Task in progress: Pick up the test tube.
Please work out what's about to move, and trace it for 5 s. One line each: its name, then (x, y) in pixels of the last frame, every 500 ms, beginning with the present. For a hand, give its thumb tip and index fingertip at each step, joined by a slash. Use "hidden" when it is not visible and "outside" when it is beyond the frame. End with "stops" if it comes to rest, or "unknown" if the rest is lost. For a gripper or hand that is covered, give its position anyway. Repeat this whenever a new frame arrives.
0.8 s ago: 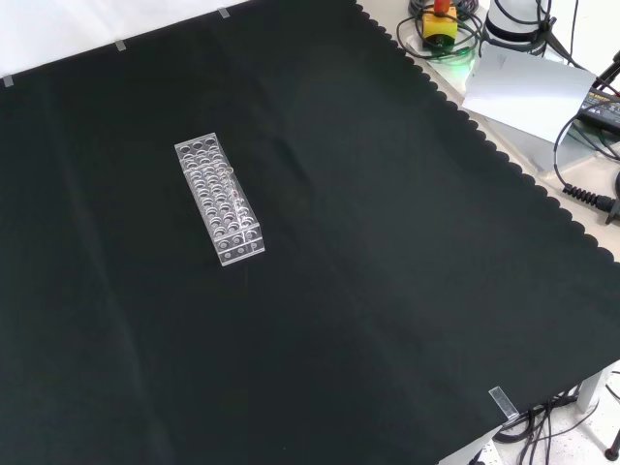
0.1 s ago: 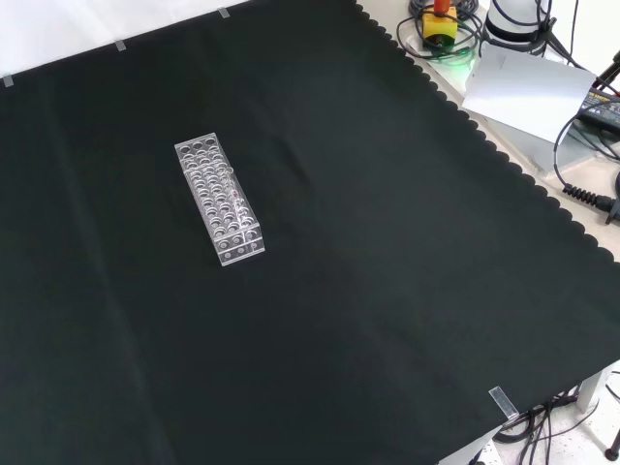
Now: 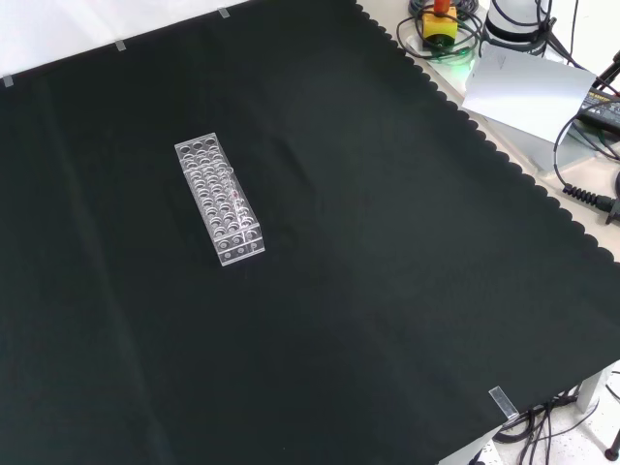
white five-fingered robot hand: outside outside outside outside (260, 114)/(207, 118) (257, 141)/(208, 148) (255, 169)/(210, 178) (257, 175)/(212, 184) (252, 184)/(216, 188) (247, 185)/(218, 187) (241, 185)/(215, 185)

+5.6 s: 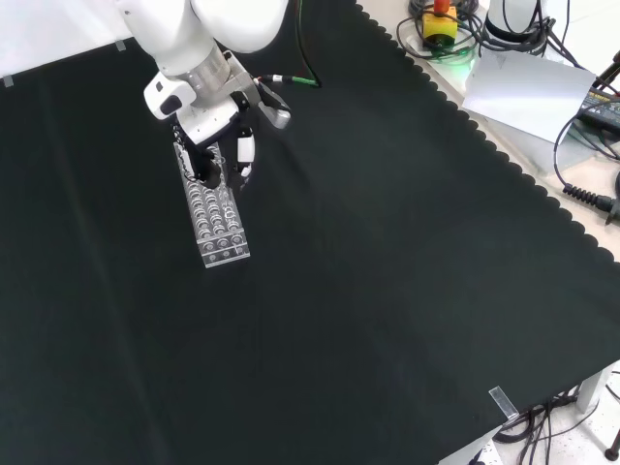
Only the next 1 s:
clear glass test tube: (226, 192) (217, 174) (203, 141)
white five-fingered robot hand: (234, 185)/(212, 183) (229, 168)/(203, 164) (217, 137)/(194, 131)

